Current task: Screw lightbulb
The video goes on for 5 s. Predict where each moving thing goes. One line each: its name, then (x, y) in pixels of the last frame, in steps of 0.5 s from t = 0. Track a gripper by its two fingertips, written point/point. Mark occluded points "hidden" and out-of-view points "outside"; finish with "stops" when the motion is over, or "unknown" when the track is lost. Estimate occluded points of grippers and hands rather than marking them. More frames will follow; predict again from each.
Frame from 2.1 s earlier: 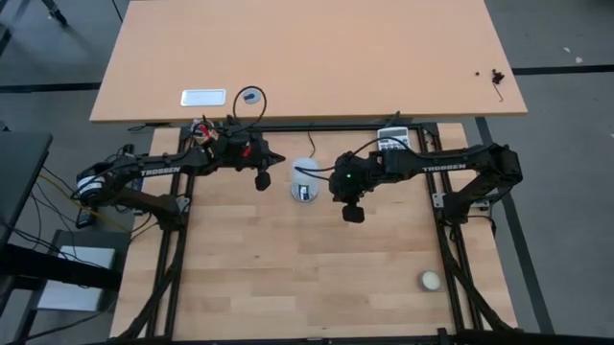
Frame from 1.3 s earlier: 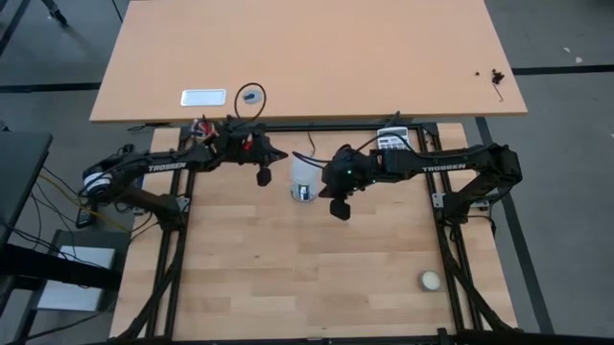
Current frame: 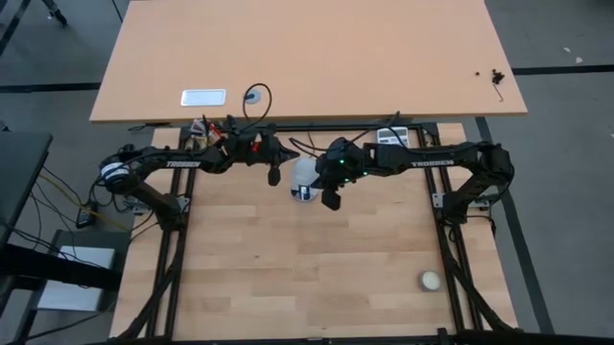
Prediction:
robot's left gripper: (299, 154)/(299, 154) (299, 159)/(299, 159) (296, 163)/(296, 163) (295, 178)/(295, 178) (297, 175)/(297, 175) (293, 153)/(293, 153) (295, 152)/(295, 152) (295, 156)/(295, 156) (296, 155)/(296, 155) (296, 156)/(296, 156) (296, 161)/(296, 161)
robot's right gripper: (312, 186)/(312, 186) (312, 182)/(312, 181) (314, 177)/(314, 177) (317, 163)/(317, 163) (322, 156)/(322, 156) (318, 179)/(318, 179) (314, 186)/(314, 185) (318, 179)/(318, 179) stops

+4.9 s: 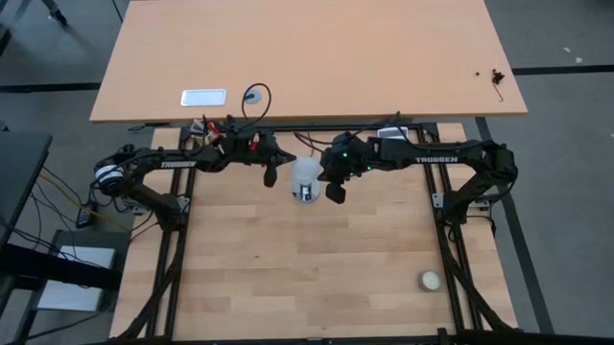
white lightbulb: (306, 171) (307, 170) (312, 168) (315, 169) (315, 168) (316, 168) (317, 168) (317, 168) (320, 167) (323, 167) (326, 169)
round chrome lamp base: (306, 192) (308, 193) (319, 186) (315, 188) (315, 188) (315, 188) (315, 188) (316, 188) (319, 187) stops
robot's left gripper: (296, 160)/(296, 160) (295, 164)/(295, 164) (297, 172)/(297, 172) (297, 164)/(297, 164) (300, 150)/(300, 150) (309, 153)/(309, 153) (309, 154)/(309, 154) (310, 157)/(310, 157) (308, 163)/(308, 163) (310, 174)/(310, 174) (309, 149)/(309, 149)
robot's right gripper: (318, 178)/(318, 177) (321, 170)/(321, 170) (322, 158)/(322, 158) (326, 155)/(326, 155) (326, 176)/(326, 176) (327, 183)/(327, 183) (326, 181)/(326, 181) (328, 177)/(328, 177) (335, 169)/(335, 168) (337, 156)/(337, 156) (334, 180)/(334, 179)

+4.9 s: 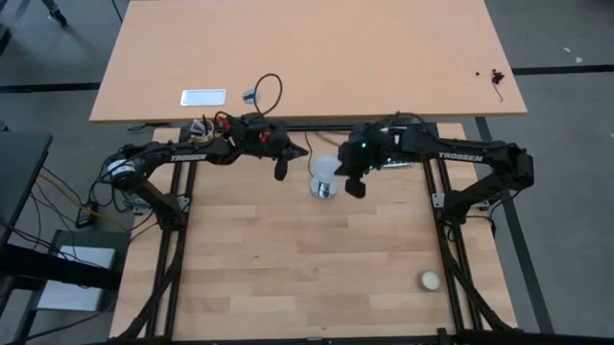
robot's left gripper: (308, 153)/(308, 153) (321, 147)/(321, 147) (326, 156)/(326, 156) (325, 156)/(325, 156) (326, 155)/(326, 155) (322, 159)/(322, 159) (318, 168)/(318, 168) (316, 158)/(316, 158) (321, 143)/(321, 143) (332, 145)/(332, 145) (333, 154)/(333, 154)
robot's right gripper: (336, 172)/(336, 171) (332, 188)/(332, 188) (335, 184)/(335, 184) (336, 185)/(336, 184) (334, 185)/(334, 185) (339, 177)/(339, 177) (343, 162)/(343, 161) (349, 155)/(349, 154) (342, 182)/(342, 181) stops

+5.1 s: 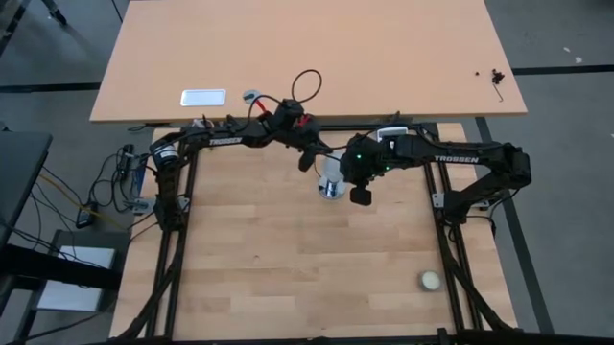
white lightbulb: (336, 166) (336, 165) (338, 164) (340, 163) (342, 162) (342, 162) (342, 162) (336, 163) (314, 164) stops
round chrome lamp base: (332, 188) (334, 187) (335, 186) (337, 185) (338, 183) (338, 183) (338, 183) (333, 184) (314, 185) (309, 185) (309, 185)
robot's left gripper: (332, 154)/(332, 154) (328, 157)/(328, 157) (327, 166)/(327, 166) (328, 168)/(328, 168) (327, 166)/(327, 166) (325, 157)/(325, 157) (329, 148)/(329, 148) (329, 138)/(329, 138) (321, 126)/(321, 126) (318, 123)/(318, 123) (313, 125)/(313, 125)
robot's right gripper: (345, 180)/(345, 180) (350, 174)/(350, 173) (354, 163)/(354, 163) (356, 155)/(356, 154) (366, 153)/(366, 153) (362, 173)/(363, 173) (356, 177)/(357, 177) (349, 182)/(349, 182) (328, 185)/(328, 185) stops

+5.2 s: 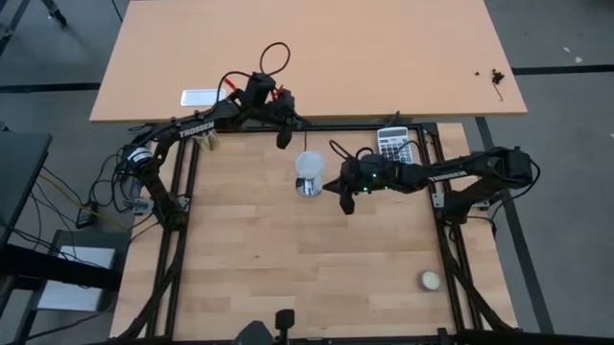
robot's left gripper: (309, 125)/(309, 125) (309, 137)/(309, 137) (313, 149)/(313, 149) (309, 152)/(309, 152) (307, 154)/(307, 154) (307, 150)/(307, 150) (311, 149)/(311, 149) (311, 154)/(311, 154) (307, 156)/(307, 156) (307, 155)/(307, 155) (312, 146)/(312, 146)
robot's right gripper: (324, 186)/(324, 186) (305, 188)/(305, 188) (307, 183)/(307, 183) (312, 180)/(312, 180) (319, 174)/(319, 173) (327, 170)/(327, 169) (315, 185)/(315, 184) (316, 179)/(317, 179) (323, 175)/(323, 174) (327, 173)/(327, 173) (327, 177)/(327, 177)

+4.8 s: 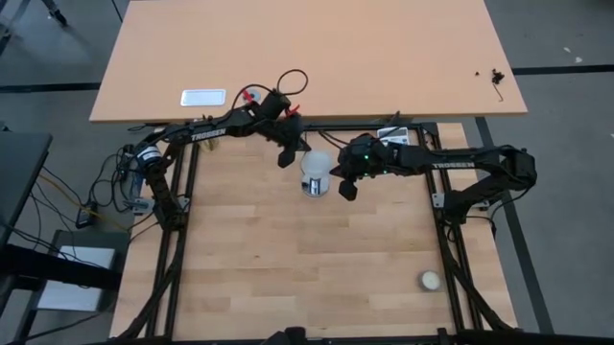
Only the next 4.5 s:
robot's right gripper: (330, 173)/(330, 172) (322, 180)/(322, 180) (319, 181)/(319, 180) (323, 177)/(324, 177) (329, 171)/(329, 170) (335, 167)/(335, 166) (320, 184)/(320, 184) (323, 181)/(323, 180) (329, 173)/(329, 172) (334, 163)/(334, 162)

